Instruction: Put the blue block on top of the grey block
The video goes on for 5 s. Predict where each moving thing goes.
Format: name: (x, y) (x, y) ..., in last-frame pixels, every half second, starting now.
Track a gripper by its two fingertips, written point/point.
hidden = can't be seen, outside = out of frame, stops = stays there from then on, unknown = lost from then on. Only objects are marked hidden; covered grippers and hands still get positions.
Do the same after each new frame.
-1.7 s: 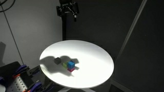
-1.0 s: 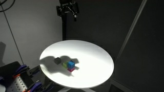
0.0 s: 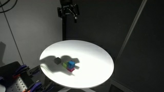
gripper: (75, 23)/(65, 24) (75, 25)/(66, 24) (77, 29)/(69, 27) (78, 36)/(70, 34) (79, 42)/(72, 39) (80, 45)/(73, 42) (80, 45)/(73, 42) (79, 46)/(72, 43) (77, 49)/(70, 46) (76, 54)/(70, 50) (76, 58)/(69, 54)

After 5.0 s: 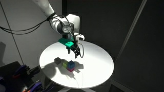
blue block: (71, 64) (71, 64) (71, 64) (71, 64) (71, 64) (71, 64) (71, 64) (71, 65) (71, 65) (71, 64) (71, 61)
gripper: (76, 58)/(69, 54) (74, 61)/(68, 57) (74, 63)/(67, 59) (75, 65)/(69, 61) (76, 65)/(70, 61) (76, 64)/(70, 60) (76, 65)/(69, 61) (75, 66)/(69, 62) (74, 66)/(70, 63) (74, 65)/(70, 63) (74, 61)/(69, 59)

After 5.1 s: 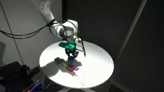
blue block: (71, 60) (70, 56) (67, 54) (65, 53) (62, 53) (60, 53) (59, 54) (58, 55) (57, 56) (58, 56) (58, 56)
gripper: (74, 60)/(69, 59) (72, 56)/(68, 55) (70, 53)/(65, 52) (67, 53)/(63, 52) (64, 52)/(60, 51) (61, 52)/(58, 51) (60, 53)/(56, 52) (59, 54)/(56, 53) (59, 55)/(56, 54) (60, 55)/(57, 54) (60, 55)/(57, 54)

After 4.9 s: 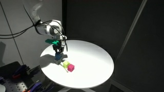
gripper: (61, 55)/(57, 54) (60, 56)/(57, 55) (61, 56)/(56, 54) (62, 54)/(56, 53) (62, 52)/(56, 50) (59, 51)/(53, 49) (58, 50)/(52, 47) (58, 47)/(52, 44) (55, 43)/(50, 40) (53, 40)/(48, 37) (52, 38)/(46, 35)

